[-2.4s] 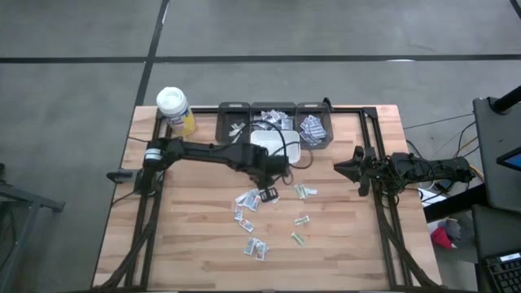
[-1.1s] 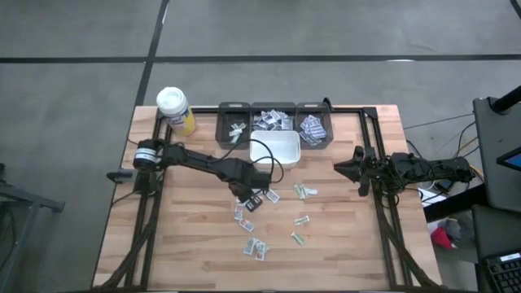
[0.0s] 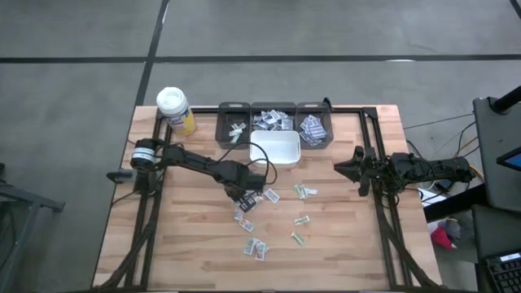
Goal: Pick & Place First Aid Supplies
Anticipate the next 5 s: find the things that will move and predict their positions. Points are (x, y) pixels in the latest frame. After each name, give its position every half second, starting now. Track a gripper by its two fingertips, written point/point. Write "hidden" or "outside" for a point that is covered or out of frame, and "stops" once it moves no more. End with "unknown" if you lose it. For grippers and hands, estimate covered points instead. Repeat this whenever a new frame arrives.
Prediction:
small white packet: (241, 198) (239, 174) (236, 150) (234, 126) (235, 128) (236, 129) (237, 130) hidden (237, 130) stops
robot's left gripper: (240, 196)/(240, 196) (245, 184)/(245, 184) (240, 120)/(240, 120) (231, 113)/(231, 113) (234, 125)/(234, 125) (234, 124)/(237, 126) (249, 121)/(252, 124) (281, 155)/(283, 160) (301, 173)/(301, 178) (306, 184)/(305, 189) (302, 186)/(301, 191)

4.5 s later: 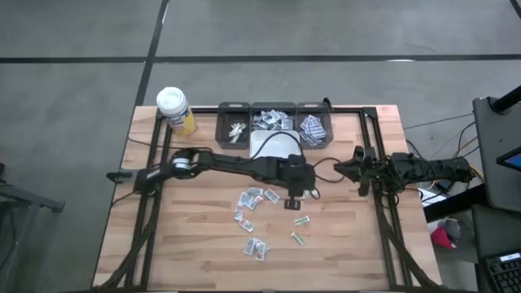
robot's left gripper: (306, 184)/(305, 189) (302, 186)/(301, 191) (298, 187)/(298, 191) (282, 192)/(282, 196) (288, 189)/(288, 193) (283, 194)/(283, 198) (284, 193)/(284, 198) (285, 197)/(285, 198) (279, 177)/(279, 178) (249, 113)/(249, 113) (231, 116)/(231, 116)

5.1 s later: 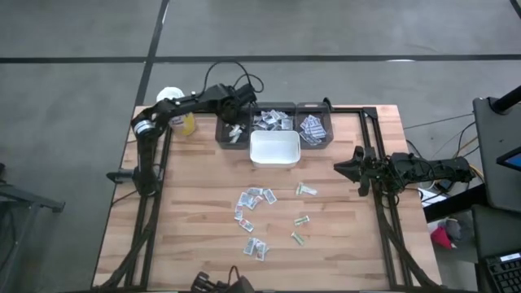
robot's left gripper: (232, 119)/(232, 119) (234, 126)/(237, 128) (268, 127)/(271, 130) (295, 164)/(295, 169) (297, 184)/(298, 189) (305, 188)/(305, 193) (294, 190)/(294, 194) (303, 185)/(303, 189) (303, 184)/(304, 188) (294, 188)/(294, 192) (289, 188)/(290, 192)

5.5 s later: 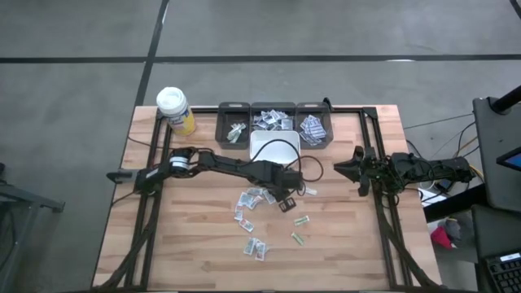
green and white packet: (300, 189) (300, 189) (298, 189) hidden hidden hidden hidden hidden (235, 133) hidden (235, 133)
robot's left gripper: (284, 190)/(286, 194) (284, 191)/(286, 194) (280, 192)/(282, 195) (283, 194)/(283, 194) (290, 192)/(290, 192) (263, 141)/(263, 141) (237, 123)/(237, 123) (234, 130)/(234, 130) (237, 126)/(240, 128) (247, 122)/(250, 125) (259, 161)/(261, 165)

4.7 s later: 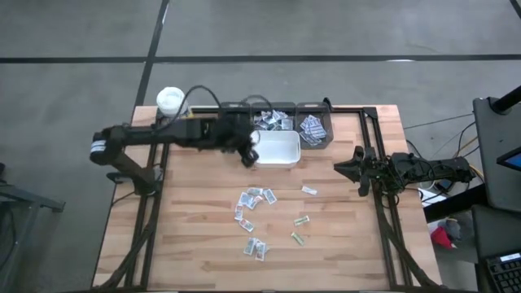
robot's left gripper: (251, 137)/(254, 140) (262, 173)/(263, 175) (240, 168)/(240, 168) (211, 164)/(211, 164) (198, 166)/(198, 166) (203, 172)/(203, 172) stops
robot's right gripper: (333, 169)/(333, 167) (333, 169)/(333, 167) (333, 169)/(333, 167) (333, 169)/(333, 167) (333, 168)/(333, 166) (350, 157)/(348, 155) (339, 162)/(338, 159) (320, 173)/(320, 169) (314, 179)/(314, 176) (313, 186)/(314, 178) (309, 195)/(308, 185)

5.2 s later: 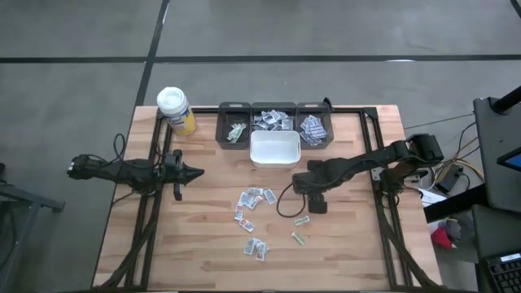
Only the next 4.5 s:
robot's left gripper: (204, 173)/(204, 173) (204, 173)/(204, 173) (204, 173)/(204, 173) (204, 173)/(204, 173) (204, 172)/(204, 172) (204, 172)/(204, 172) (204, 172)/(204, 172) (204, 171)/(204, 171) (201, 157)/(201, 157) (198, 150)/(198, 150)
robot's right gripper: (310, 196)/(309, 186) (308, 191)/(310, 182) (312, 192)/(314, 183) (311, 193)/(313, 186) (312, 190)/(312, 188) (310, 190)/(310, 190) (274, 184)/(274, 184) (257, 122)/(257, 122) (243, 111)/(244, 111) (237, 114)/(237, 114)

